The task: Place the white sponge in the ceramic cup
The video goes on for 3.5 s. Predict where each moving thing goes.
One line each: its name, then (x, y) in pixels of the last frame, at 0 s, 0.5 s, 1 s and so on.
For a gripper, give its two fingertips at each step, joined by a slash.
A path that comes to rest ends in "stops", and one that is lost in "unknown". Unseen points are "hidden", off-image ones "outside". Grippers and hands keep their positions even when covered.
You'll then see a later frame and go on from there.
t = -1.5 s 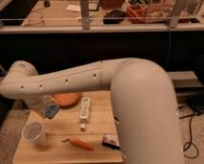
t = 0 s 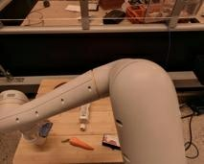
blue-grey sponge: (40, 127) (37, 125) (35, 123) (32, 122) (32, 123) (30, 124) (30, 129) (30, 132)
robot's right gripper: (44, 128)/(45, 126) (43, 128)/(44, 127) (39, 126)/(40, 124) (38, 122)/(39, 121) (39, 124)/(39, 123) (35, 132)/(39, 119) (32, 138)/(36, 118) (32, 140)/(34, 118)

